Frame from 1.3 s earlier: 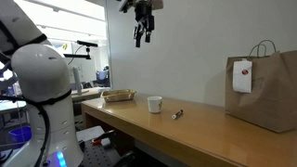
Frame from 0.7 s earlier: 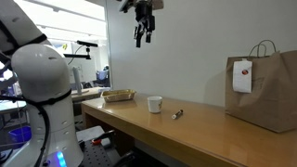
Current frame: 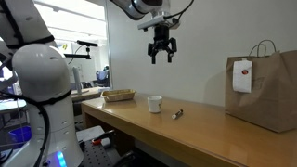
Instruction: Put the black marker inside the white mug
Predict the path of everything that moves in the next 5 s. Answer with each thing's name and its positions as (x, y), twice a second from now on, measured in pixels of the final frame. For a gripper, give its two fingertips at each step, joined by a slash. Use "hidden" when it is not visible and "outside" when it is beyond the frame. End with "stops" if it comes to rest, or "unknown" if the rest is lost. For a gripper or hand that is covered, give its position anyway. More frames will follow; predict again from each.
black marker: (177, 114) (177, 114) (177, 114) (177, 114) (177, 114) (177, 114) (179, 112) (180, 108) (181, 103) (175, 89) (174, 87)
gripper: (169, 63)/(155, 64) (179, 86)/(164, 85) (180, 100)/(164, 97) (182, 108)/(168, 105) (184, 113)/(170, 110) (181, 117)/(172, 114) (179, 118)/(172, 116) (178, 117)/(175, 116) (184, 107)/(180, 107) (178, 92)/(174, 92) (178, 86)/(174, 86)

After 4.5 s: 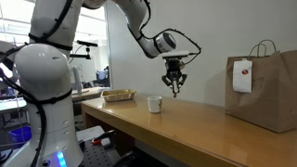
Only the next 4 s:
black marker: (175, 90) (174, 88) (170, 85) (162, 85) (158, 88) (158, 92) (157, 98) (155, 103) (155, 103)
gripper: (178, 93)/(174, 93) (178, 86)/(174, 86) (175, 80)/(173, 80) (165, 80)/(163, 79) (161, 85)/(158, 85) (162, 89)/(160, 89) (162, 92)/(158, 92) (163, 88)/(152, 89) (163, 77)/(150, 76)

